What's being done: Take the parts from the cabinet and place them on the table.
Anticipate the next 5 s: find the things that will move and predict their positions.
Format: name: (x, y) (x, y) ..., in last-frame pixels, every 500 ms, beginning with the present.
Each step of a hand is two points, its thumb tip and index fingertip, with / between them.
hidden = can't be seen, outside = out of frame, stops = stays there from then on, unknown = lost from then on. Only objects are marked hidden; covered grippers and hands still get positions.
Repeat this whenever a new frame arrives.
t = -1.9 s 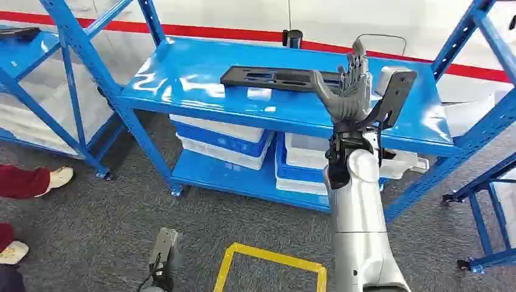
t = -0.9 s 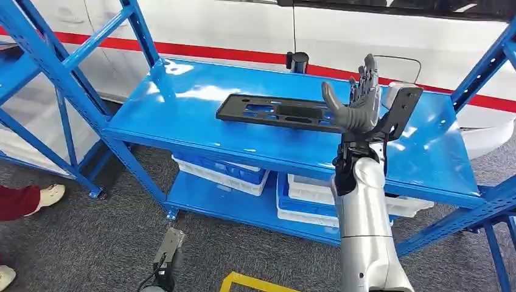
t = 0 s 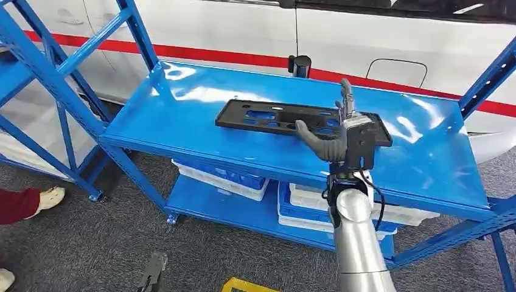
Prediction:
black plastic license plate holder: (303, 123) (321, 126) (320, 125) (319, 125) (323, 130) (334, 135) (355, 101) (407, 60) (435, 38) (437, 31) (427, 25)
right robot hand: (299, 122)/(345, 80) (278, 123)/(270, 84) (293, 128)/(290, 96) (307, 134)/(310, 109) (327, 143)/(331, 123) (336, 147)/(342, 128) (360, 129)/(380, 108) (404, 101)/(429, 89) (429, 81)/(454, 72) (432, 68)/(454, 60) (421, 62)/(443, 54)
left robot hand: (161, 273)/(165, 256) (153, 274)/(156, 257) (156, 271)/(159, 254) (158, 268)/(162, 251) (165, 261)/(169, 243) (171, 254)/(175, 236) (170, 250)/(174, 231) (164, 253)/(168, 235) (160, 254)/(163, 236) (158, 254)/(161, 236) (154, 255)/(156, 236)

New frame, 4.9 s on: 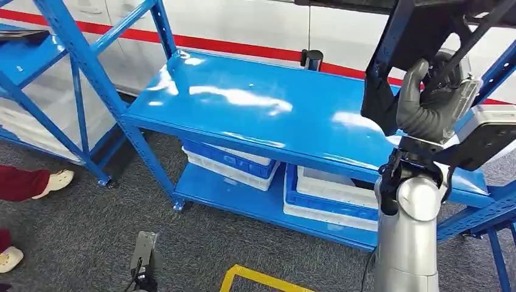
black plastic license plate holder: (428, 24) (424, 29) (428, 34) (432, 39) (432, 45) (429, 48) (421, 49) (427, 52) stops
right robot hand: (423, 61)/(445, 53) (414, 66)/(435, 59) (417, 74)/(438, 67) (421, 82)/(441, 75) (422, 89)/(442, 83) (420, 93)/(439, 89) (409, 94)/(426, 91) stops

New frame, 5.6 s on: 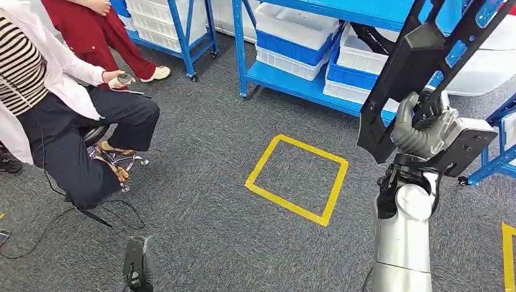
black plastic license plate holder: (428, 52) (415, 52) (411, 63) (401, 56) (410, 28) (421, 6) (404, 2) (354, 3) (345, 3) (352, 3) (364, 3)
right robot hand: (414, 94)/(431, 92) (401, 94)/(419, 93) (396, 108)/(414, 105) (385, 102)/(404, 98) (411, 48)/(431, 44) (430, 6)/(451, 4) (415, 0)/(439, 0) (352, 0)/(377, 0) (336, 0)/(359, 0) (340, 0)/(361, 0) (351, 0)/(372, 0)
left robot hand: (150, 257)/(151, 238) (148, 257)/(148, 238) (146, 259)/(145, 240) (143, 262)/(142, 244) (147, 263)/(145, 245) (151, 261)/(149, 243) (157, 260)/(155, 242) (155, 258)/(154, 241) (157, 258)/(156, 241) (159, 258)/(158, 240) (162, 256)/(161, 239)

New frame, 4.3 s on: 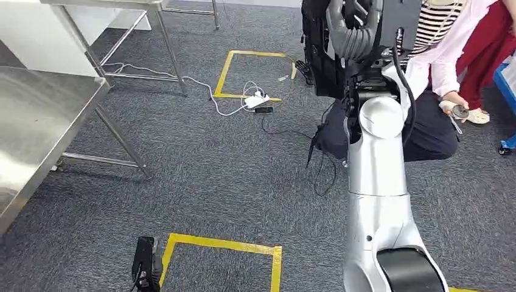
black plastic license plate holder: (347, 3) (359, 3) (372, 3) (385, 3) (399, 2) (387, 2) (373, 2) (365, 2) (357, 2) (343, 2) (340, 3)
right robot hand: (335, 0)/(357, 0) (346, 0)/(368, 0) (357, 0)/(378, 0) (369, 0)/(389, 0) (381, 0)/(401, 0) (376, 0)/(395, 0) (362, 3)/(381, 1) (357, 6)/(376, 2) (352, 6)/(370, 2) (335, 2)/(355, 0) (339, 12)/(357, 5)
left robot hand: (158, 258)/(157, 241) (161, 257)/(160, 239) (164, 255)/(162, 237) (167, 254)/(166, 236) (172, 254)/(173, 236) (166, 255)/(166, 236) (165, 257)/(165, 239) (165, 257)/(166, 239) (164, 258)/(165, 239) (160, 260)/(160, 241) (164, 263)/(165, 245)

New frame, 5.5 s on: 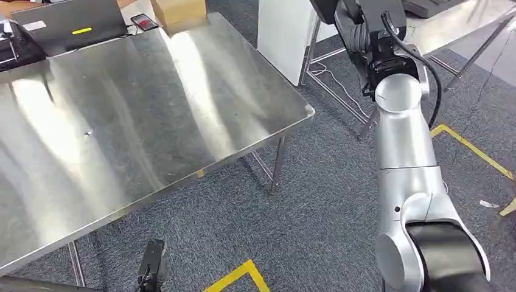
black plastic license plate holder: (343, 3) (341, 8) (340, 22) (361, 19) (353, 25) (346, 29) (344, 32) (338, 38) (333, 40) (329, 42) (310, 82)
right robot hand: (340, 6)/(360, 2) (342, 15)/(361, 9) (343, 37)/(362, 27) (365, 34)/(385, 24) (357, 40)/(377, 29) (350, 45)/(371, 34) (348, 48)/(368, 36) (341, 53)/(363, 40) (339, 54)/(362, 38) (336, 55)/(361, 36) (318, 85)/(334, 62)
left robot hand: (164, 261)/(165, 244) (172, 270)/(175, 253) (180, 284)/(183, 268) (174, 273)/(177, 255) (168, 273)/(171, 255) (163, 273)/(165, 255) (159, 272)/(162, 254) (155, 266)/(156, 248) (153, 266)/(153, 248) (152, 265)/(151, 248) (146, 269)/(144, 252)

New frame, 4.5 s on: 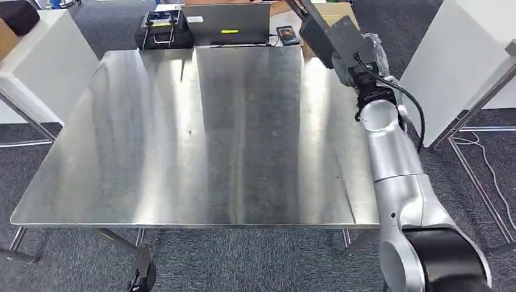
black plastic license plate holder: (329, 42) (310, 82) (290, 121) (283, 142) (279, 157) (284, 159) (289, 161) (280, 155) (294, 145) (300, 129) (304, 113)
right robot hand: (336, 55)/(361, 36) (318, 85)/(334, 62) (300, 115)/(307, 88) (310, 101)/(319, 72) (330, 75)/(345, 43) (379, 117)/(399, 82) (423, 177)/(449, 145) (430, 199)/(454, 172) (439, 221)/(459, 200) (444, 233)/(464, 211) (447, 241)/(468, 218)
left robot hand: (152, 265)/(151, 248) (146, 269)/(144, 252) (140, 272)/(138, 255) (139, 274)/(137, 257) (140, 275)/(139, 259) (125, 281)/(126, 268) (107, 289)/(110, 280) outside (111, 291)/(115, 286) (113, 291)/(118, 285) (116, 291)/(121, 283)

